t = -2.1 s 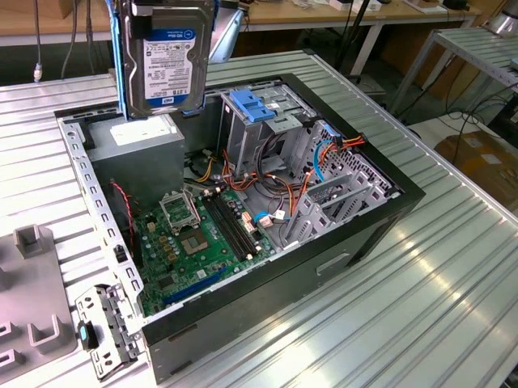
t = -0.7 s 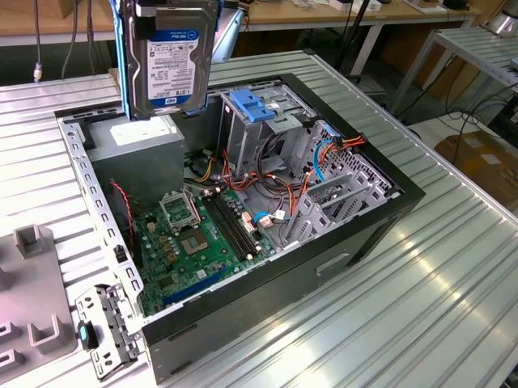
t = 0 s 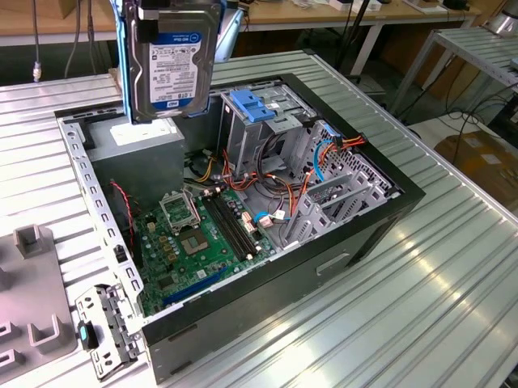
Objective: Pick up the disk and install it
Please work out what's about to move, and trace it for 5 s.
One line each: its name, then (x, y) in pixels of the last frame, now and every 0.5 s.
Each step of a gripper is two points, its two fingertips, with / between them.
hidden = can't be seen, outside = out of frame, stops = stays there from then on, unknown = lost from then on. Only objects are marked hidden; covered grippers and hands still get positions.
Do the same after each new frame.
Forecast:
hard disk in blue caddy: (171, 61) (175, 66) (181, 72) (190, 82) (196, 90) (202, 96) (206, 99) (214, 98) (223, 97) (232, 103) (241, 112)
gripper: (140, 30)/(148, 43) (143, 35)/(152, 48) (150, 44)/(159, 58) (157, 53)/(166, 67) (163, 61)/(173, 76) (169, 69)/(180, 85) (177, 70)/(187, 86) (184, 70)/(195, 85) (194, 68)/(205, 83) (203, 74)/(215, 89) (213, 87)/(226, 103)

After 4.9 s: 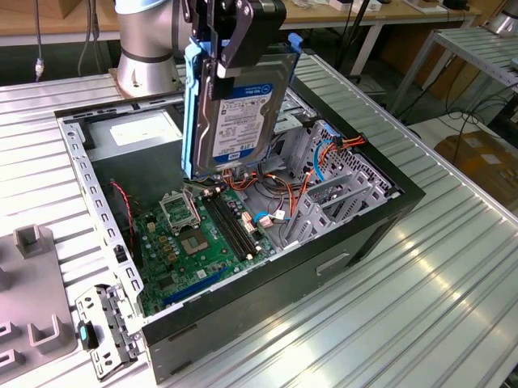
hard disk in blue caddy: (239, 110) (248, 119) (258, 123) (268, 123) (278, 122) (288, 121) (296, 121) (299, 124) (302, 126) (305, 127) (311, 127)
gripper: (212, 85)/(224, 101) (223, 95)/(236, 112) (236, 97)/(250, 113) (252, 96)/(266, 112) (262, 95)/(276, 110) (270, 94)/(284, 109) (275, 95)/(290, 110) (279, 99)/(293, 114) (279, 99)/(294, 115) (282, 100)/(297, 116) (291, 101)/(306, 116)

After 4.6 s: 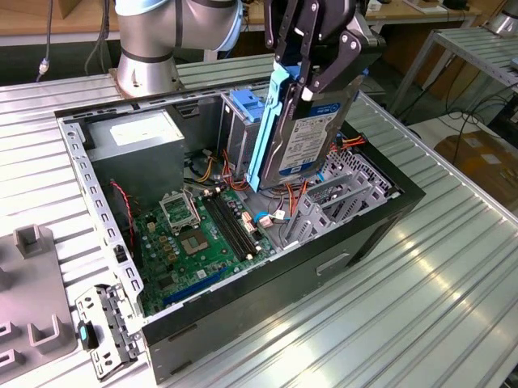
hard disk in blue caddy: (306, 127) (313, 127) (319, 127) (326, 127) (332, 128) (342, 129) (351, 131) stops
gripper: (284, 101)/(299, 116) (293, 101)/(308, 115) (307, 99)/(322, 114) (316, 99)/(331, 113) (321, 101)/(336, 115) (333, 103)/(349, 116) (341, 104)/(356, 117) (343, 104)/(358, 117) stops

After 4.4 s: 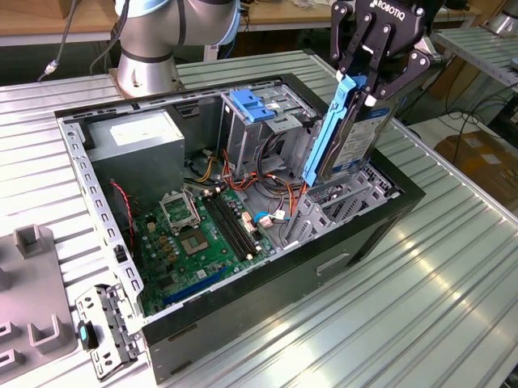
hard disk in blue caddy: (353, 131) (353, 134) (353, 137) (353, 140) (353, 143) (352, 145) (351, 147) stops
gripper: (343, 104)/(358, 117) (345, 104)/(360, 117) (346, 107)/(360, 120) (347, 112)/(361, 125) (346, 116)/(361, 130) (345, 119)/(360, 133) (345, 122)/(359, 135) stops

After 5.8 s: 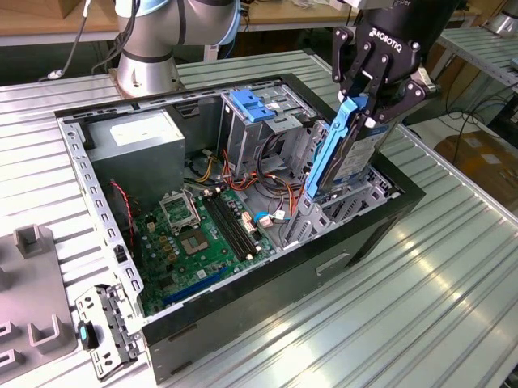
hard disk in blue caddy: (350, 148) (350, 148) (351, 149) (351, 150) (351, 152) (351, 154) (348, 162) (342, 175) (336, 188) (330, 201) (325, 212)
gripper: (344, 124)/(359, 137) (345, 124)/(360, 138) (345, 124)/(360, 138) (347, 125)/(362, 138) (348, 125)/(363, 138) (347, 128)/(362, 141) (346, 130)/(360, 143) (345, 132)/(359, 145) (345, 132)/(359, 145) (345, 131)/(360, 146) (342, 128)/(363, 148)

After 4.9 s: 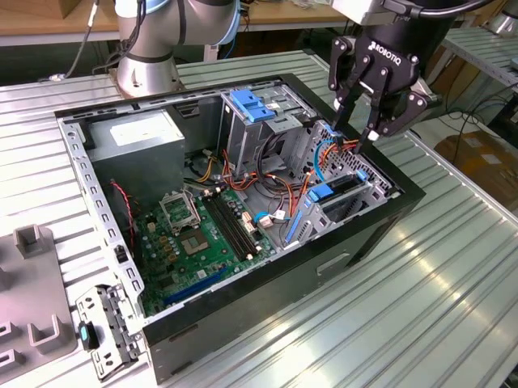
gripper: (342, 128)/(363, 148) (344, 130)/(361, 146) (343, 159)/(344, 159) (343, 159)/(343, 159) (343, 159)/(343, 160) (344, 159)/(344, 159) (349, 157)/(350, 157) (358, 154)/(358, 154) (368, 150)/(368, 151) stops

